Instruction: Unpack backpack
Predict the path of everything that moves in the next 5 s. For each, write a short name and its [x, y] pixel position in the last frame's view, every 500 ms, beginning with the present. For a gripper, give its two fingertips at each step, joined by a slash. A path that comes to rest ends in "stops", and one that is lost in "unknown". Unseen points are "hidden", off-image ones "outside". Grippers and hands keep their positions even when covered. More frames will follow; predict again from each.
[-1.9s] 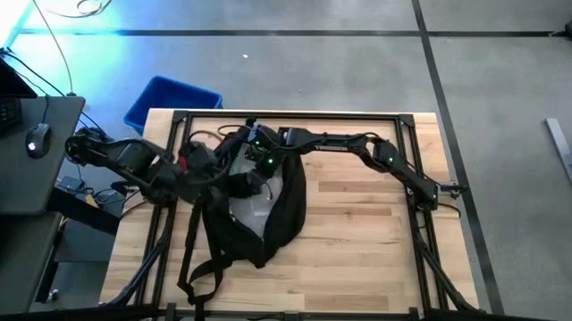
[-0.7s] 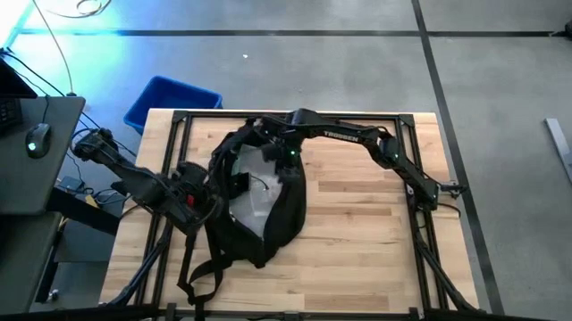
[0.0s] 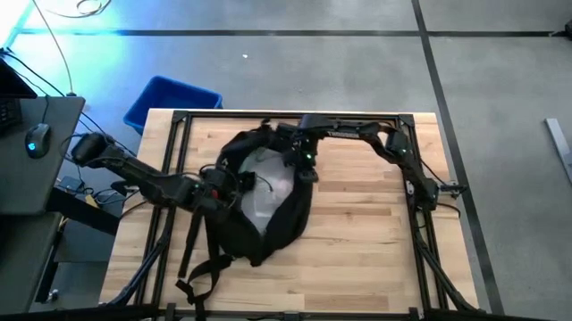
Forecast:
black bag with white lettering: [257, 197] [267, 196] [275, 195] [275, 196] [275, 197] [275, 197] [275, 197] [275, 196] [276, 195] [277, 194] [273, 202]
translucent plastic container: [265, 189] [274, 189] [283, 189] [284, 188] [285, 188] [285, 187] [285, 186] [285, 186] [286, 185] [286, 184] [282, 195]
small black device with cable: [247, 181] [259, 180] [268, 178] [269, 178] [270, 178] [270, 178] [271, 179] [272, 179] [273, 179] [274, 179] [268, 188]
robot's left gripper: [233, 188]/[233, 188] [263, 162]/[263, 162] [251, 207]/[251, 207] [227, 249]/[227, 249] [239, 271]/[239, 271] [249, 268]/[249, 268] [252, 257]/[254, 261] [255, 250]/[259, 259] [251, 235]/[259, 248] [259, 229]/[266, 236] [248, 257]/[248, 257]
robot's right gripper: [304, 187]/[302, 181] [321, 203]/[321, 197] [290, 219]/[288, 211] [270, 245]/[266, 236] [266, 243]/[263, 234] [260, 236]/[260, 235] [261, 237]/[261, 237] [262, 235]/[262, 235] [264, 234]/[264, 234] [266, 234]/[266, 234] [275, 204]/[275, 204]

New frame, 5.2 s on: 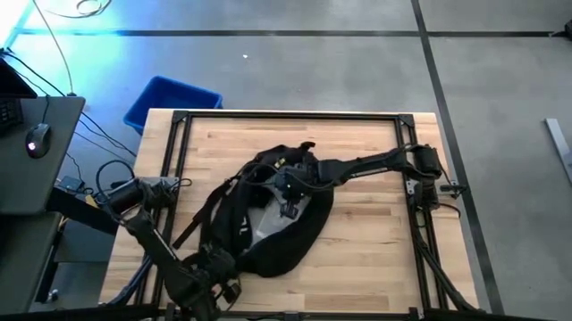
robot's left gripper: [235, 264]/[235, 264] [237, 265]/[237, 265] [237, 270]/[237, 270] [237, 271]/[237, 271] [235, 272]/[235, 272] [235, 273]/[235, 273] [235, 273]/[235, 273] [235, 273]/[235, 273] [233, 273]/[233, 274] [233, 274]/[233, 274] [233, 282]/[233, 282]
robot's right gripper: [282, 194]/[282, 193] [263, 243]/[262, 241] [256, 264]/[253, 252] [248, 267]/[246, 259] [254, 277]/[251, 269] [247, 254]/[248, 247] [241, 261]/[244, 253] [240, 257]/[241, 253] [246, 242]/[246, 242] [248, 251]/[247, 248] [251, 258]/[245, 247]

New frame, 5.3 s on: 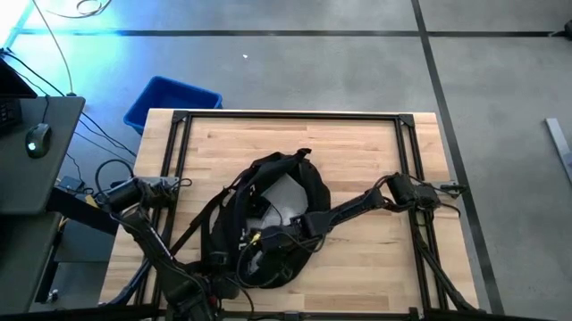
robot's left gripper: [236, 280]/[236, 280] [239, 278]/[239, 278] [237, 279]/[237, 279] [224, 281]/[224, 281] [217, 290]/[217, 297] [228, 301]/[229, 310] [239, 290]/[242, 298] [242, 268]/[244, 272] [222, 293]/[224, 297] [224, 296]/[226, 299] [234, 300]/[236, 305]
robot's right gripper: [253, 272]/[245, 263] [253, 272]/[247, 265] [257, 264]/[256, 264] [265, 263]/[265, 263] [253, 271]/[253, 271] [242, 287]/[236, 276] [255, 293]/[248, 281] [258, 290]/[252, 276] [249, 291]/[246, 276] [246, 285]/[245, 281] [246, 274]/[246, 274]

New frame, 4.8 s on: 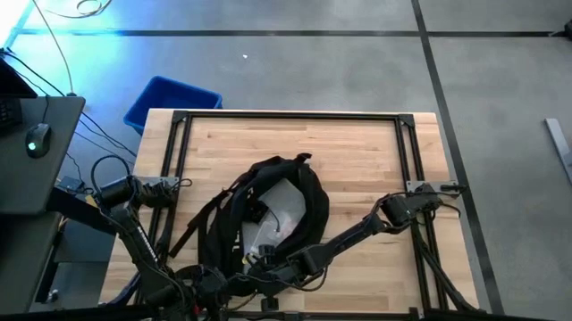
black bag with white lettering: [263, 226] [263, 226] [263, 226] [263, 226] [261, 229] [259, 233] [257, 235] stops
robot's left gripper: [230, 294]/[232, 298] [234, 301]/[236, 309] [218, 287]/[223, 297] [228, 272]/[236, 283] [237, 269]/[244, 276] [239, 286]/[239, 286] [224, 290]/[224, 290] [222, 295]/[222, 295] [227, 308]/[227, 308] [220, 306]/[220, 306] [196, 307]/[196, 307]
robot's right gripper: [249, 280]/[249, 280] [239, 270]/[239, 270] [246, 268]/[246, 268] [243, 262]/[243, 262] [245, 262]/[245, 261] [253, 263]/[253, 263] [251, 254]/[251, 254] [249, 243]/[249, 243] [257, 225]/[257, 225] [268, 208]/[268, 208] [293, 186]/[293, 186]

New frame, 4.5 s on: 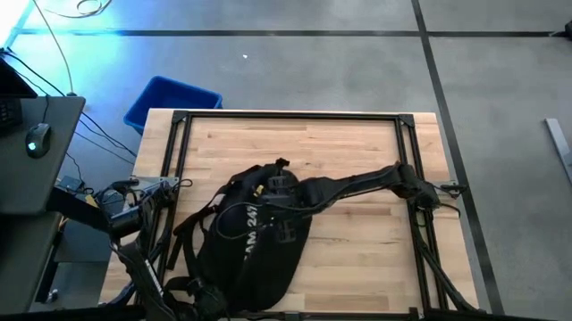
black bag with white lettering: [253, 237] [254, 237] [256, 238] [257, 238] [260, 229] [262, 223] [263, 223] [259, 226] [254, 230] [252, 233] [263, 228]
robot's left gripper: [220, 306]/[220, 306] [196, 307]/[196, 307] [194, 307]/[194, 307] [231, 292]/[231, 292] [251, 252]/[251, 252] [253, 224]/[253, 224] [244, 230]/[244, 230] [231, 280]/[231, 280] [208, 286]/[208, 286] [212, 266]/[212, 266] [213, 215]/[218, 220]
robot's right gripper: [268, 208]/[268, 208] [293, 186]/[293, 186] [302, 164]/[302, 164] [298, 146]/[299, 141] [301, 205]/[296, 193] [305, 242]/[302, 234] [319, 230]/[319, 224] [310, 215]/[310, 203] [288, 191]/[292, 180] [305, 196]/[305, 195] [330, 248]/[330, 248]

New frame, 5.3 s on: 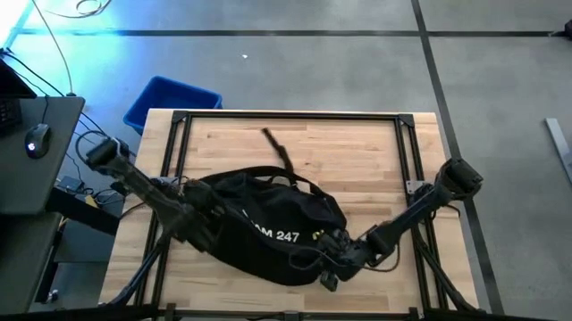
black bag with white lettering: [269, 225] [269, 225] [269, 225] [271, 224] [273, 221] [277, 209] [282, 197] [273, 177] [265, 165] [280, 177] [248, 175]
robot's left gripper: [200, 191]/[208, 196] [201, 207]/[207, 211] [228, 247]/[232, 251] [234, 254]/[239, 258] [237, 227]/[237, 227] [231, 170]/[231, 170] [233, 233]/[235, 238] [260, 238]/[263, 243] [245, 196]/[246, 196] [213, 158]/[213, 159] [195, 156]/[195, 156]
robot's right gripper: [313, 263]/[313, 263] [330, 282]/[322, 273] [363, 251]/[361, 235] [340, 255]/[343, 242] [331, 255]/[331, 253] [315, 239]/[315, 238] [308, 218]/[307, 217] [262, 173]/[262, 172] [277, 131]/[277, 130] [260, 164]/[260, 164] [228, 97]/[228, 97]

